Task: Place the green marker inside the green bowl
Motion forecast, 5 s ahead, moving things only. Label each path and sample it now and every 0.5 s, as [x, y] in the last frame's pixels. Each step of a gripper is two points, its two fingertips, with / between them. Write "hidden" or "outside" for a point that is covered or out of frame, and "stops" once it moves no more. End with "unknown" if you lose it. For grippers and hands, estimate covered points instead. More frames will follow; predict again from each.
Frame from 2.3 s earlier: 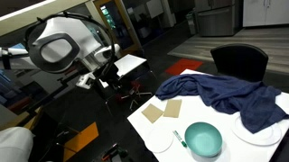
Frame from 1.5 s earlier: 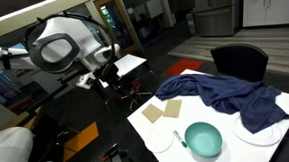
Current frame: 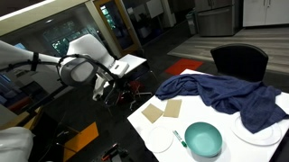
gripper: [137, 102]/[134, 92] [143, 111]/[142, 98] [150, 123]/[151, 109] [150, 123]/[152, 109] [152, 120]/[157, 106] [156, 125]/[161, 111] [161, 131]/[167, 117] [167, 135]/[174, 121] [172, 138]/[178, 126] [175, 139]/[181, 127] [179, 141]/[184, 130]

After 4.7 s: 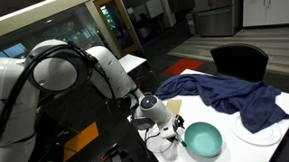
green marker: [180, 139] [180, 138] [180, 135] [177, 128] [174, 118] [179, 112] [186, 114] [191, 125] [196, 130] [200, 134] [205, 141]
gripper: [177, 140]/[183, 128] [180, 141]/[184, 132] [181, 137]/[182, 134] [177, 130]/[178, 127] [175, 120]/[177, 118] [179, 114]/[180, 111] [186, 116]/[188, 112] [189, 127]/[191, 124] [193, 132]/[196, 129] [197, 134]/[199, 131] [200, 140]/[203, 136]

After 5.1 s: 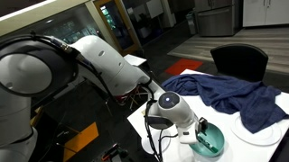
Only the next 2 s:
gripper: [200, 141]/[205, 135] [198, 141]/[208, 127] [191, 127]/[199, 111] [171, 116]/[178, 99] [157, 119]/[163, 102]

